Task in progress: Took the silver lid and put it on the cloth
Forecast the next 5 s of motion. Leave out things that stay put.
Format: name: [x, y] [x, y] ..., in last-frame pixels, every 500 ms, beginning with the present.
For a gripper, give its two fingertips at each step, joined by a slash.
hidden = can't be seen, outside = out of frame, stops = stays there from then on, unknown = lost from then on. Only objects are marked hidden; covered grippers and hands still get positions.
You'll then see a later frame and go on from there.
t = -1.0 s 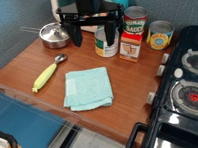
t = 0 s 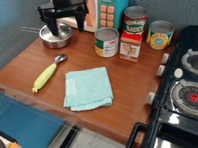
silver lid: [56, 32] [56, 32] [56, 32] [56, 32] [56, 32] [56, 32] [56, 32] [56, 32] [55, 33] [60, 29] [68, 23]
black robot gripper: [56, 36]/[81, 32] [52, 31]/[75, 27] [53, 31]/[74, 27] [49, 30]/[70, 27] [46, 30]/[65, 26] [46, 33]/[65, 29] [47, 37]/[66, 33] [50, 34]/[63, 31] [51, 34]/[59, 32] [56, 30]/[64, 28] [65, 24]/[73, 23]

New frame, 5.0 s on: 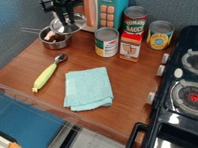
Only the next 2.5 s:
silver lid: [68, 23] [77, 34] [84, 49] [83, 67] [81, 75] [80, 80]
black robot gripper: [65, 24]/[73, 23] [74, 35]/[82, 33] [79, 51]/[88, 49] [79, 69]/[88, 68] [77, 77]/[86, 76] [76, 83]/[85, 82]

